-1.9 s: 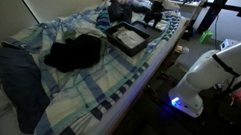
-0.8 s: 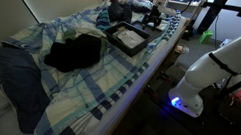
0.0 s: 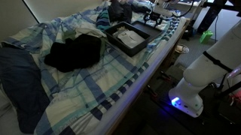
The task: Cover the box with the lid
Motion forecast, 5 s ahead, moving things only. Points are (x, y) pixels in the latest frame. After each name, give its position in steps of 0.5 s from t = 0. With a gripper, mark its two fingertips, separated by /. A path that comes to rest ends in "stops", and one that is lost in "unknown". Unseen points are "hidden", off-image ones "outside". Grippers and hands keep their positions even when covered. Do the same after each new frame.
dark grey plastic lid: (144, 31) (144, 31) (144, 31) (143, 30) (140, 29) (139, 28) (138, 24) (139, 19) (138, 16) (138, 14) (137, 13)
gripper: (154, 28)/(145, 25) (160, 30)/(152, 26) (161, 37)/(152, 33) (157, 38)/(149, 35) (154, 37)/(151, 35) (154, 32)/(152, 31) (154, 24)/(153, 23) (153, 14)/(153, 13) (152, 8)/(151, 7) (148, 4)/(147, 4) (147, 4)/(147, 4)

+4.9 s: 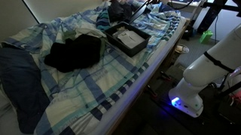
dark grey plastic lid: (137, 13) (134, 11) (129, 8) (127, 5) (127, 4) (129, 6) (131, 8) (132, 12) (131, 15) (130, 16) (129, 15)
gripper: (148, 4)/(147, 4) outside outside outside outside outside outside outside outside (148, 1)/(148, 0) (147, 3)/(147, 2)

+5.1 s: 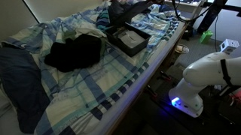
dark grey plastic lid: (129, 15) (127, 16) (129, 20) (131, 24) (132, 26) (132, 29) (132, 31) (132, 33) stops
gripper: (147, 2)/(147, 1) (144, 5)/(144, 4) (143, 16)/(143, 15) (150, 21)/(150, 20) (151, 23)/(151, 23) (151, 29)/(150, 28) (151, 32)/(149, 31) (154, 39)/(146, 33) (156, 35)/(147, 27) (159, 25)/(152, 16) (158, 20)/(155, 15)

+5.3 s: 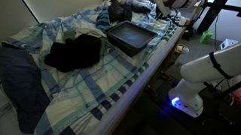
gripper: (157, 20)/(156, 18) (157, 22)/(157, 22) (156, 26)/(156, 26) (152, 29)/(152, 29) (151, 30)/(151, 30) (151, 29)/(151, 29) (154, 27)/(154, 27) (153, 29)/(152, 29) (151, 28)/(151, 28) (149, 26)/(149, 26) (148, 28)/(148, 28)

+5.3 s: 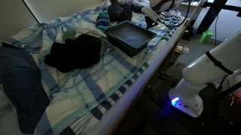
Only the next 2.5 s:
gripper: (148, 29)/(148, 29) (147, 30)/(147, 30) (145, 31)/(145, 31) (144, 32)/(144, 32) (145, 30)/(145, 30) (150, 21)/(149, 20)

